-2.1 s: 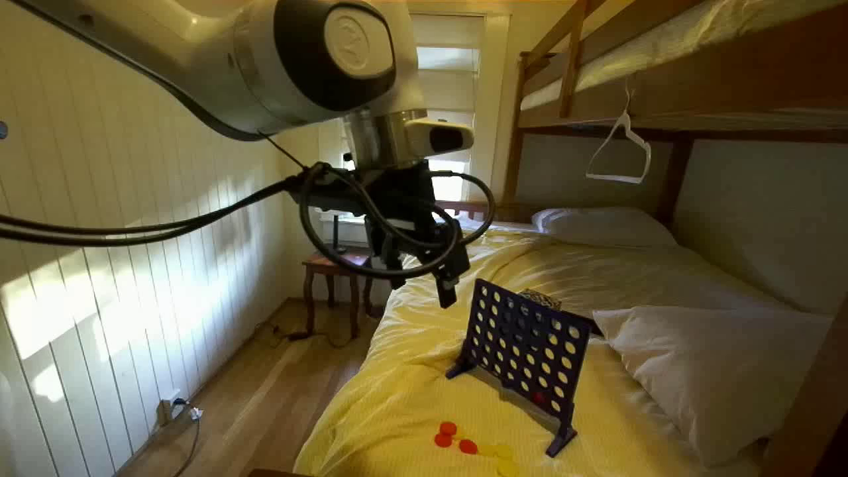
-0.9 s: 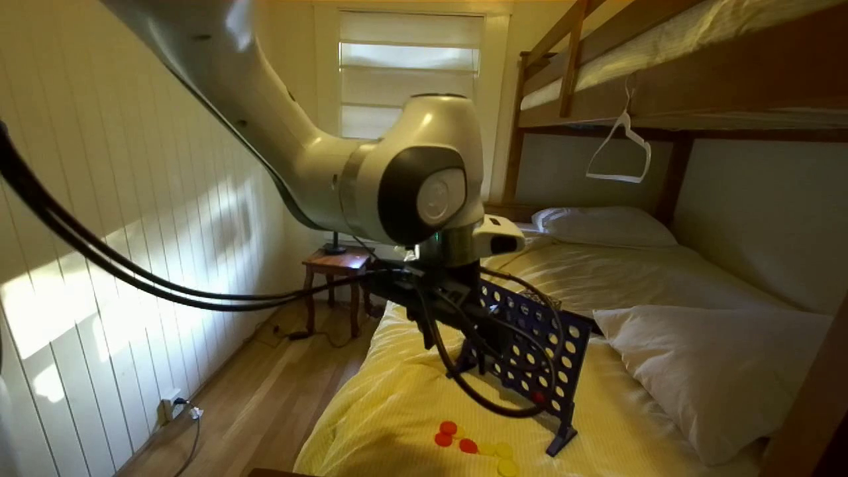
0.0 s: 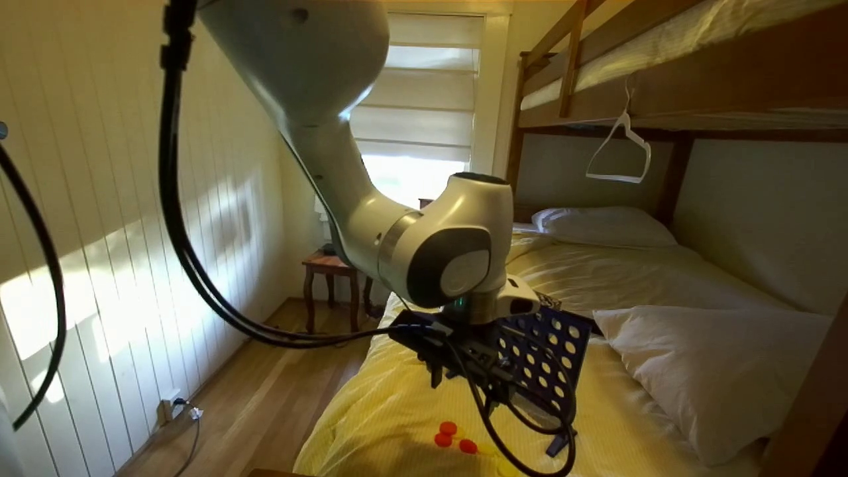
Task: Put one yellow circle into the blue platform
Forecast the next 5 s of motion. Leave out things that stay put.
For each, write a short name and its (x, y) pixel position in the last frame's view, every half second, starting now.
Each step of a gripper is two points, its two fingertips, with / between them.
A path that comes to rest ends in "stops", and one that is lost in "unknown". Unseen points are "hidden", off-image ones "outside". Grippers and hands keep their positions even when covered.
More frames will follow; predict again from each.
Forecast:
gripper: (488, 412)/(440, 386) (504, 434)/(456, 406) (527, 446)/(478, 423) (534, 459)/(485, 439) (531, 463)/(483, 443) (525, 461)/(488, 444) (521, 450)/(487, 434) (513, 448)/(494, 439) (520, 450)/(489, 436) (512, 451)/(495, 443) (515, 447)/(498, 439)

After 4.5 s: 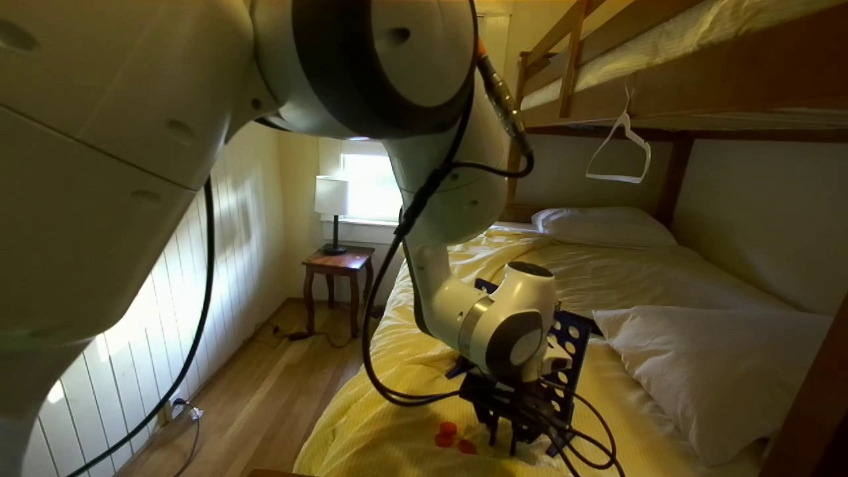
yellow disc: (502, 452) (502, 443) (502, 434) (502, 427) hidden (529, 343) (546, 338) hidden hidden hidden hidden
gripper: (512, 451)/(495, 443) (515, 447)/(498, 440) (515, 440)/(499, 432) (514, 421)/(498, 413) (528, 373)/(512, 366) (537, 336)/(520, 329) (558, 329)/(541, 320) (560, 316)/(543, 307) (562, 303)/(546, 294) (552, 308)/(537, 299) (552, 309)/(537, 299)

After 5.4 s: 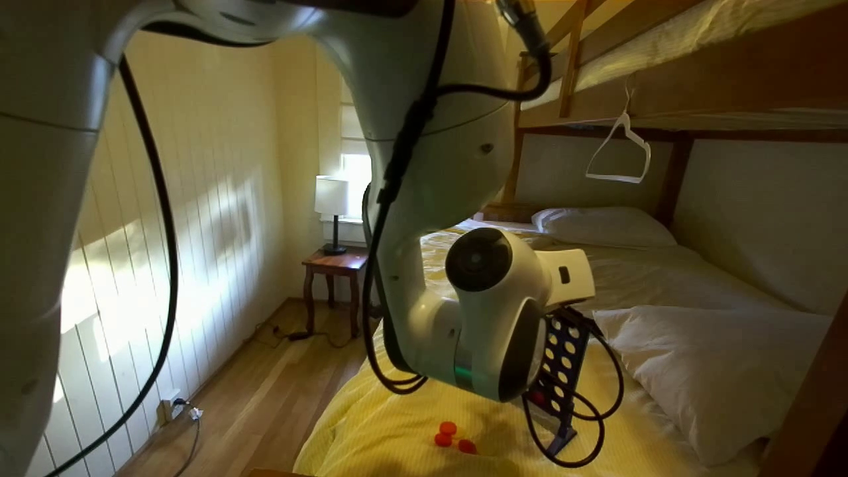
gripper: (556, 309)/(541, 299) (563, 307)/(547, 297) (570, 303)/(554, 293) (572, 306)/(556, 296) (571, 306)/(555, 297) (570, 306)/(555, 297) (571, 304)/(556, 296) (574, 309)/(558, 300) (570, 307)/(555, 299) stops

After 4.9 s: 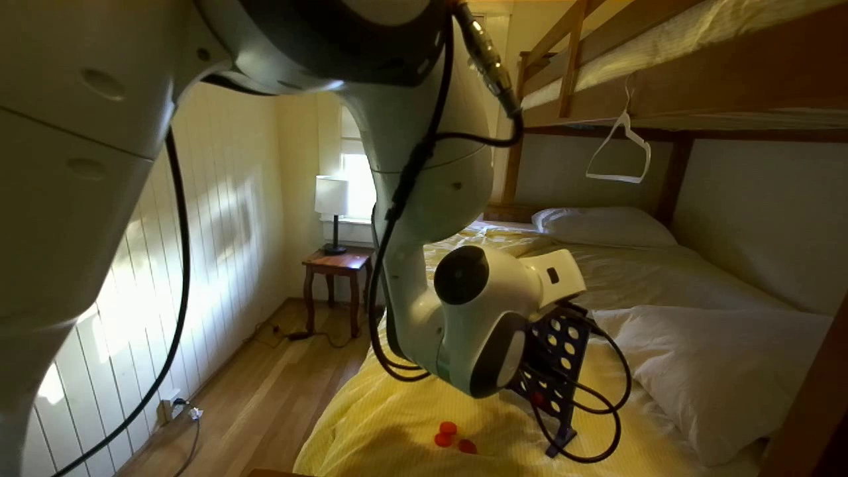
gripper: (568, 309)/(551, 302) (567, 308)/(551, 302) (571, 313)/(540, 300) (576, 308)/(532, 291) (579, 299)/(535, 281) (587, 296)/(541, 276) (580, 315)/(533, 294) (577, 342)/(530, 320) (565, 353)/(519, 331) (561, 361)/(515, 338) (560, 368)/(514, 345)

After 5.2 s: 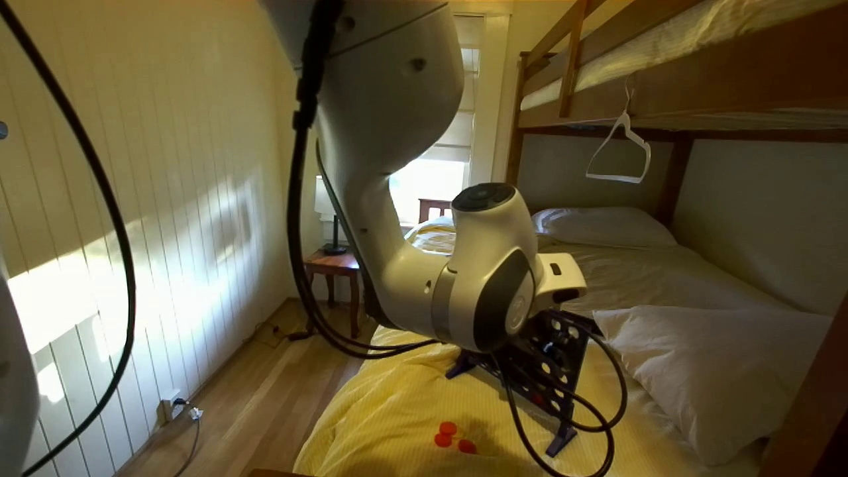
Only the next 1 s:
gripper: (559, 370)/(513, 347) (557, 378)/(512, 352) (554, 393)/(508, 367)

